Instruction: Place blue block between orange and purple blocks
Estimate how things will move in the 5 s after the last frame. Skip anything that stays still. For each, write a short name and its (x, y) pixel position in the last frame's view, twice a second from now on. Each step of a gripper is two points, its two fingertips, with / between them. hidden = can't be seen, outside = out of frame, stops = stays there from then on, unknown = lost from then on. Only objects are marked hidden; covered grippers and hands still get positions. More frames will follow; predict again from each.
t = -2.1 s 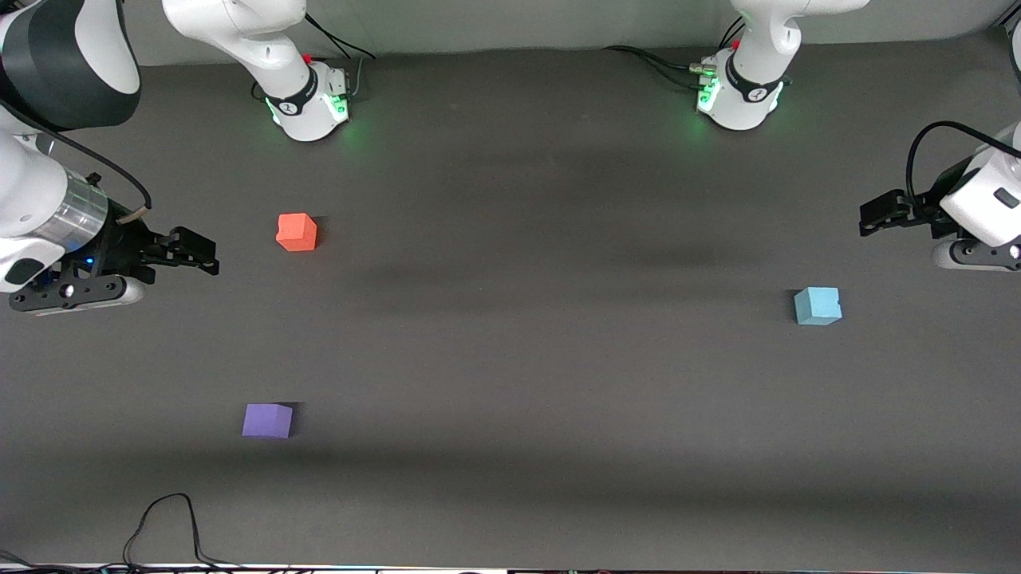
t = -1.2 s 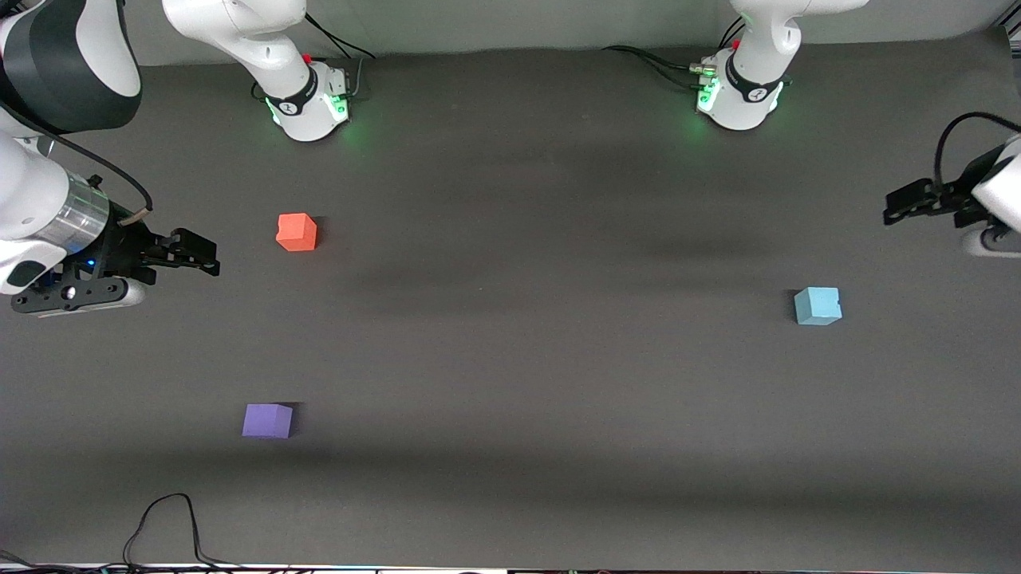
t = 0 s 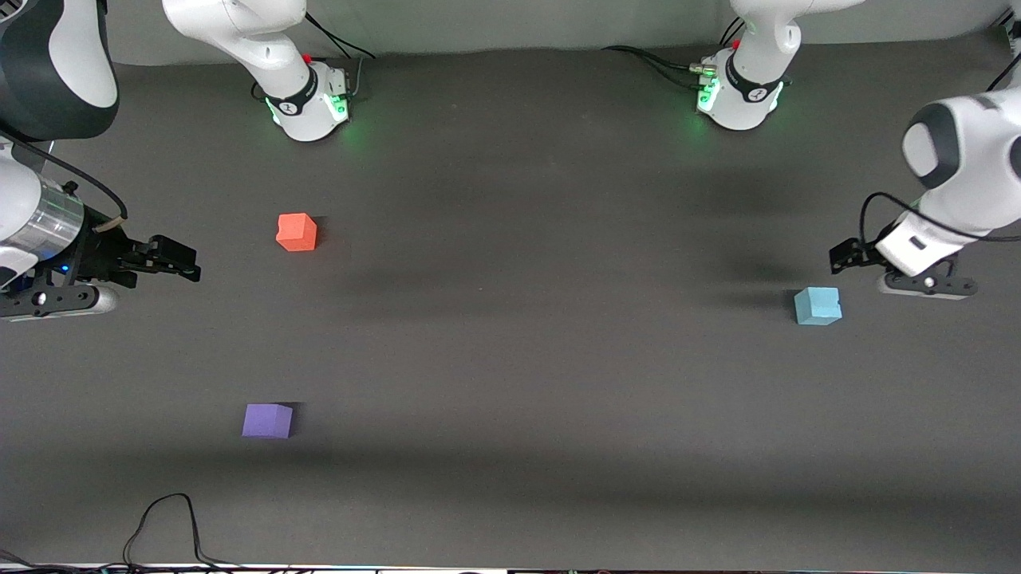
light blue block: (818, 306) (818, 306) (818, 306) (825, 314) (850, 294) (727, 285) hidden (472, 269) hidden hidden (471, 271)
robot's left gripper: (836, 270)/(886, 274) (806, 295)/(851, 299) (795, 305)/(833, 309) (810, 314)/(836, 316) (846, 292)/(880, 294) (632, 277)/(664, 273) (483, 265)/(510, 259) (457, 271)/(482, 269) (456, 275)/(486, 273) (465, 288)/(511, 280) (633, 282)/(687, 274)
robot's right gripper: (138, 282)/(197, 276) (133, 279)/(193, 273) (131, 275)/(192, 267) (113, 272)/(173, 265) (111, 273)/(169, 267) (114, 284)/(172, 278) (104, 286)/(161, 281) (104, 287)/(161, 283) (103, 287)/(160, 283) (108, 278)/(164, 274) (170, 252)/(227, 241)

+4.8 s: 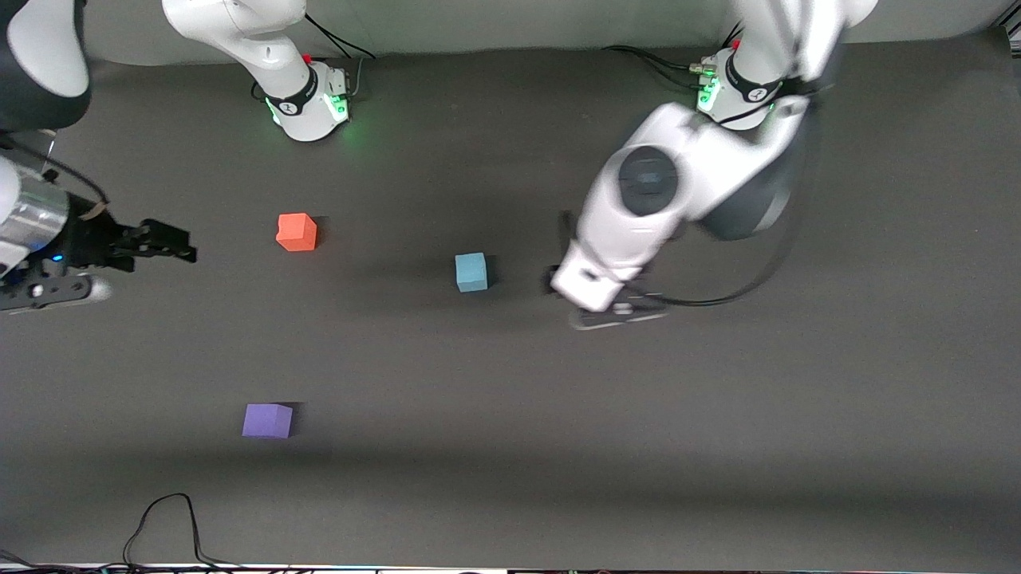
light blue block: (471, 271) (471, 271) (471, 271) (471, 271) (471, 271) (471, 271) (471, 271) (471, 275) (463, 274) (426, 260) (312, 248)
robot's left gripper: (561, 292)/(613, 283) (760, 257)/(814, 252) (838, 232)/(896, 226) (856, 225)/(918, 219) (867, 219)/(932, 217) stops
robot's right gripper: (137, 265)/(194, 257) (269, 207)/(327, 197) (363, 171)/(421, 166) (432, 213)/(484, 210) (427, 254)/(474, 251) (446, 274)/(488, 271) (451, 268)/(491, 263) (455, 269)/(492, 265) (452, 281)/(477, 279) (421, 243)/(452, 241) (339, 226)/(374, 223)

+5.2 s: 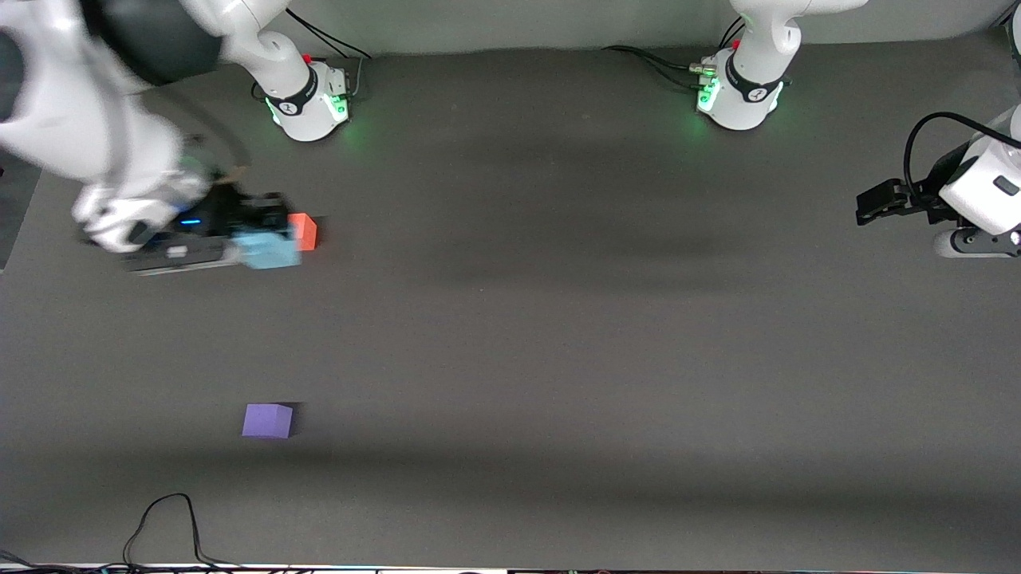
light blue block: (268, 244) (174, 233) (220, 282) (252, 305) (276, 322) stops
robot's right gripper: (258, 239)/(292, 234) (165, 230)/(197, 225) (210, 279)/(238, 276) (242, 303)/(268, 299) (264, 321)/(287, 316) (267, 326)/(293, 321) (258, 325)/(297, 318) (202, 301)/(250, 288) (146, 265)/(203, 246) (120, 238)/(180, 215) (121, 267)/(179, 242)

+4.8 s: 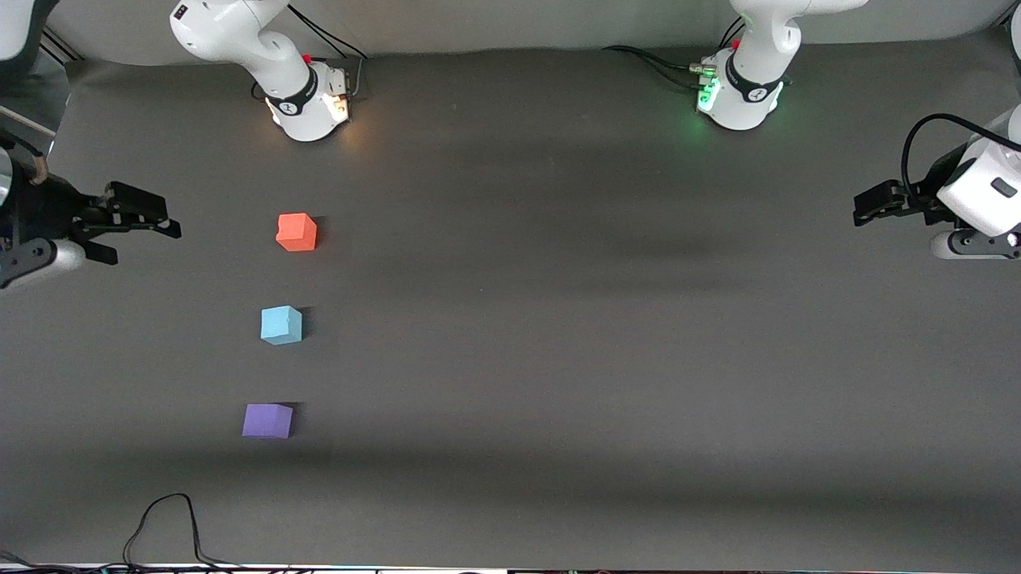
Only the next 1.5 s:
robot's right gripper: (120, 256)/(178, 232) (118, 276)/(179, 254) (139, 232)/(196, 211) (111, 233)/(169, 217)

